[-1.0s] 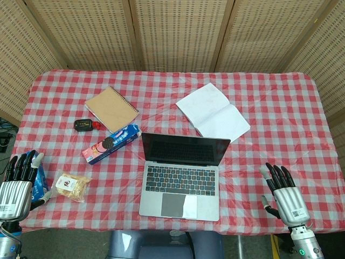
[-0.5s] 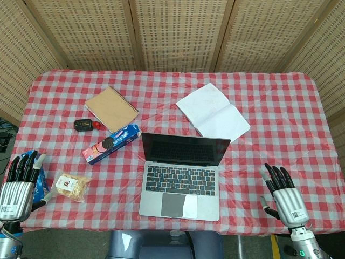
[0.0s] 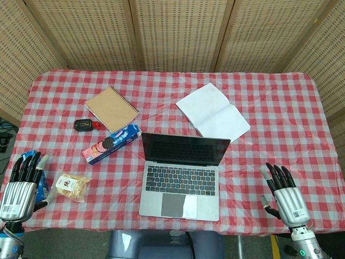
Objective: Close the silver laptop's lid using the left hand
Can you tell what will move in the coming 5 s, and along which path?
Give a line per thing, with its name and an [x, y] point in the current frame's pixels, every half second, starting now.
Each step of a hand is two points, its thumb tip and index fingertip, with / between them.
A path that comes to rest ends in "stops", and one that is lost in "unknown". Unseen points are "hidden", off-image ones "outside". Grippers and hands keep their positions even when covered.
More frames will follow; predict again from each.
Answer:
silver laptop: [182, 177] [182, 177] [182, 177] [182, 177] [182, 177] [182, 177] [182, 177] [182, 183] [181, 188] stops
left robot hand: [55, 193]/[47, 156] [59, 186]/[56, 151] [78, 158]/[85, 128] [114, 137]/[132, 114] [148, 126]/[167, 105] [166, 137]/[186, 116] [175, 144]/[190, 131] [177, 150]/[188, 147] [175, 161]/[186, 162] [168, 177]/[179, 179] [164, 188]/[174, 191]
right robot hand: [263, 196]/[261, 168] [266, 194]/[264, 166] [274, 188]/[274, 160] [281, 182]/[284, 155] [286, 180]/[290, 153] [287, 180]/[291, 153] [287, 180]/[291, 153] [287, 179]/[291, 152] [286, 180]/[291, 153] stops

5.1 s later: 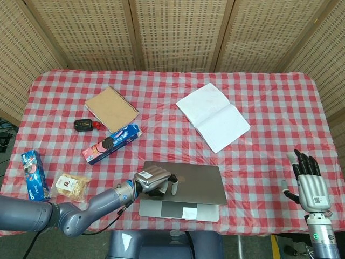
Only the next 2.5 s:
left robot hand: [164, 190]/[174, 194] [161, 197]/[170, 200] [158, 200]/[165, 204] [155, 198]/[163, 201] [153, 192]/[165, 189] [112, 179]/[121, 148]
right robot hand: [284, 181]/[288, 154] [284, 181]/[288, 154] [283, 181]/[288, 154] [282, 182]/[287, 155] [281, 182]/[285, 155] [277, 186]/[281, 158]

